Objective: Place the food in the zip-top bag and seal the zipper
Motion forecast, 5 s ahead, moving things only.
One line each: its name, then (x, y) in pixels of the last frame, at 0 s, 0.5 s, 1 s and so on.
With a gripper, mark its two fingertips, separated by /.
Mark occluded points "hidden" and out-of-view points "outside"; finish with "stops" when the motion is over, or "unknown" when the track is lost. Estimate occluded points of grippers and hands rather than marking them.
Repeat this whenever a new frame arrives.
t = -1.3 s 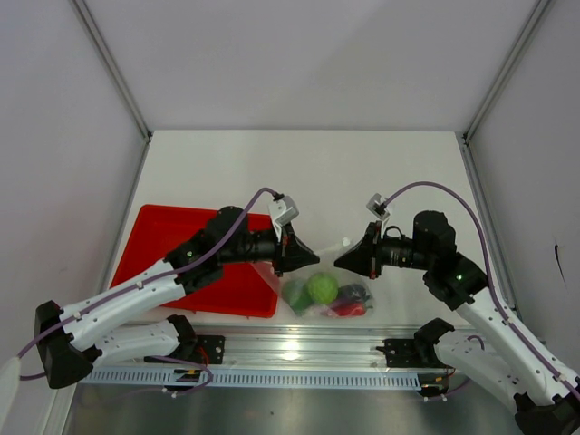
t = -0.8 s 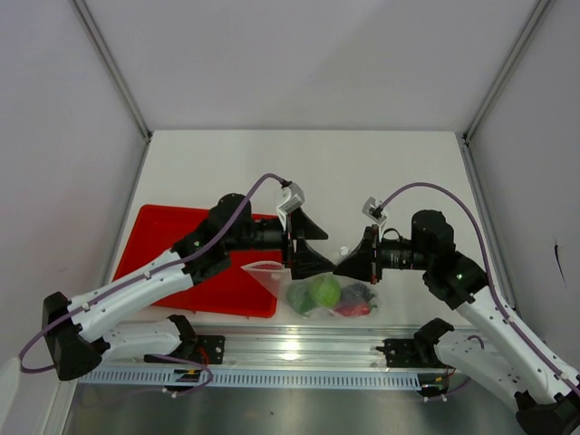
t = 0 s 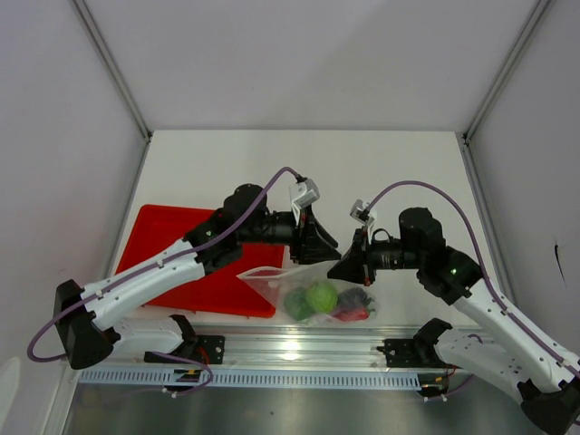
clear zip-top bag: (315, 289) (316, 290) (317, 290) (326, 289) (337, 288) (345, 291) (327, 292) (327, 290) (331, 287) (326, 285) (313, 289)
dark green bell pepper: (299, 304) (299, 303) (300, 303) (314, 303) (330, 302) (337, 304) (316, 303) (316, 302) (320, 299) (315, 300) (297, 301)
light green round vegetable: (322, 296) (322, 297) (323, 298) (333, 295) (345, 292) (350, 293) (337, 297) (338, 295) (342, 290) (337, 288) (324, 291)
red chili pepper: (349, 314) (350, 316) (351, 319) (363, 314) (378, 309) (384, 311) (366, 317) (367, 315) (372, 310) (366, 302) (349, 304)
purple eggplant: (350, 300) (350, 302) (351, 304) (361, 299) (374, 293) (378, 296) (363, 303) (364, 300) (369, 295) (364, 289) (349, 290)
robot's left gripper: (338, 245)/(341, 255) (339, 255)/(339, 255) (337, 259)/(337, 259) (337, 262)/(337, 262) (336, 258)/(336, 258) (331, 259)/(331, 259) (332, 260)/(332, 260) (332, 261)/(332, 261) (329, 258)/(329, 258) (318, 263)/(318, 263) (322, 266)/(322, 266)
robot's right gripper: (327, 274)/(327, 274) (328, 274)/(329, 273) (328, 272)/(328, 272) (328, 273)/(328, 273) (338, 259)/(338, 259) (331, 269)/(333, 264) (329, 276)/(330, 271) (324, 274)/(324, 274) (334, 259)/(334, 259) (336, 258)/(337, 258) (329, 271)/(332, 259)

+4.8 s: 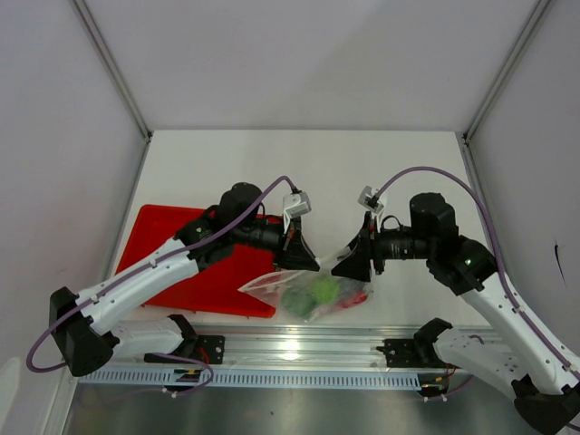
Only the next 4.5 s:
clear zip-top bag: (313, 286) (313, 291) (313, 292) (326, 278) (333, 269) (341, 269) (347, 264) (360, 237) (368, 212) (368, 214)
dark green bell pepper: (297, 301) (297, 301) (296, 299) (307, 289) (307, 280) (315, 281) (324, 276) (334, 255) (347, 225) (347, 217)
light green round vegetable: (324, 290) (325, 292) (325, 294) (336, 282) (338, 274) (348, 275) (359, 271) (370, 248) (380, 217) (379, 212)
red chili pepper: (349, 302) (350, 306) (348, 312) (357, 299) (354, 292) (358, 300) (360, 303) (366, 280) (377, 245) (377, 237)
purple eggplant: (348, 289) (351, 290) (350, 297) (360, 284) (358, 277) (361, 286) (363, 290) (369, 269) (381, 236) (384, 227)
robot's left gripper: (319, 266)/(319, 266) (322, 267)/(322, 267) (320, 270)/(320, 270) (317, 260)/(317, 260) (300, 254)/(300, 254) (283, 259)/(284, 259) (271, 245)/(289, 268) (263, 249)/(276, 277) (258, 260)/(268, 288) (260, 262)/(272, 285)
robot's right gripper: (332, 271)/(337, 257) (322, 269)/(323, 263) (322, 271)/(322, 271) (344, 248)/(344, 248) (364, 240)/(364, 240) (373, 243)/(373, 243) (378, 241)/(378, 241) (395, 205)/(395, 205) (388, 172)/(416, 176) (365, 202)/(399, 206)

